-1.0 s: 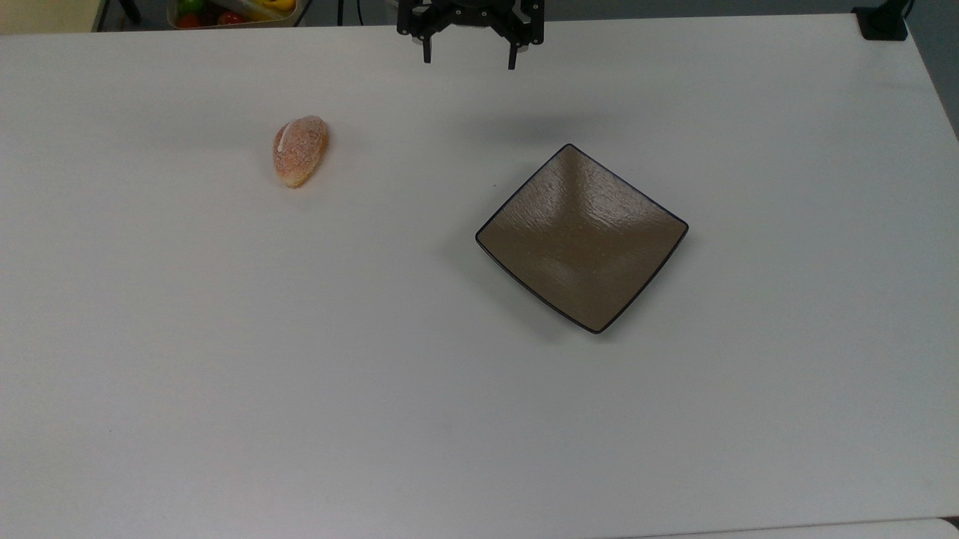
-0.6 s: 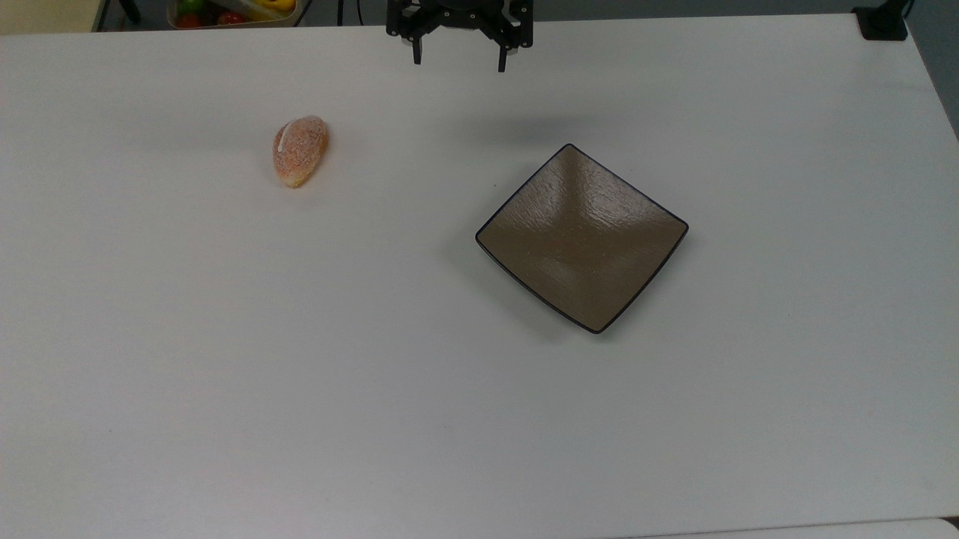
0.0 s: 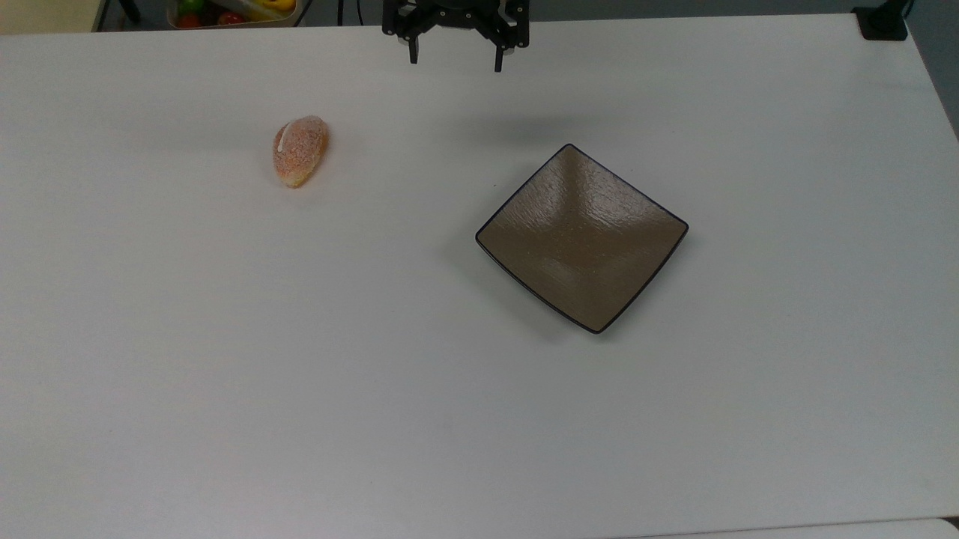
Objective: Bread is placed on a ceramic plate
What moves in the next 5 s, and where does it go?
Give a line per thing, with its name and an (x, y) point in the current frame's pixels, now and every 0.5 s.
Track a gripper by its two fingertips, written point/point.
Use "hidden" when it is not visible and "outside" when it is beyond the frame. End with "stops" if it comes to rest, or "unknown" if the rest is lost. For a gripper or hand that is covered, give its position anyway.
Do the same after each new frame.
sesame bread roll: (300, 151) (300, 151) (300, 151) (300, 151) (300, 151) (294, 151) (292, 151) (297, 154) (360, 168) (449, 194) (541, 222)
black two-finger gripper: (414, 63)/(498, 70) (340, 46)/(424, 56) (270, 64)/(350, 79) (252, 108)/(324, 124) (254, 130)/(322, 145) (269, 140)/(312, 151) (278, 141)/(299, 146) (283, 141)/(306, 148) (348, 152)/(372, 160) (437, 179)/(461, 185) (528, 207)/(554, 212)

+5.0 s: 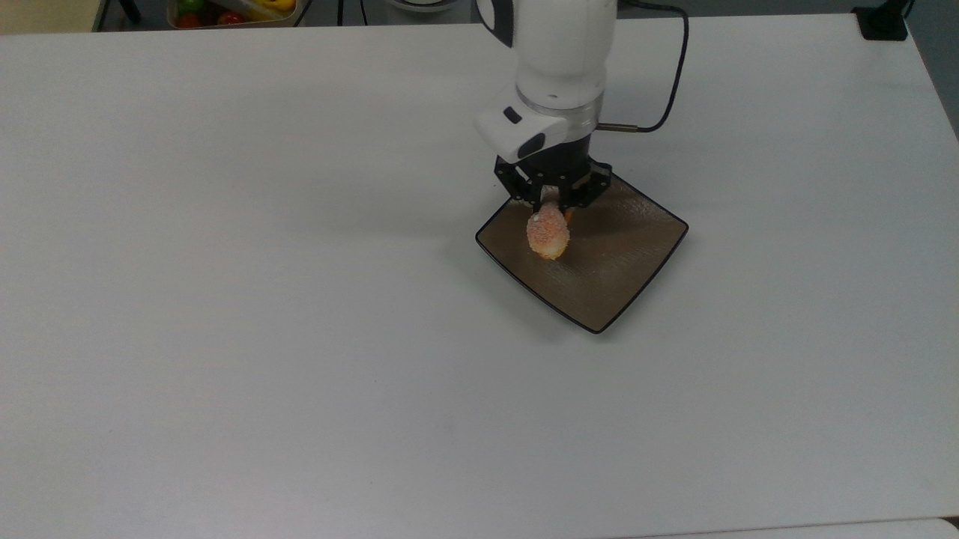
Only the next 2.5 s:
sesame bread roll: (550, 225) (567, 237) stops
black two-finger gripper: (536, 210)/(563, 214) (537, 217)/(604, 224) (532, 205)/(609, 212) (466, 114)/(544, 121) (393, 64)/(478, 75) (357, 64)/(442, 78)

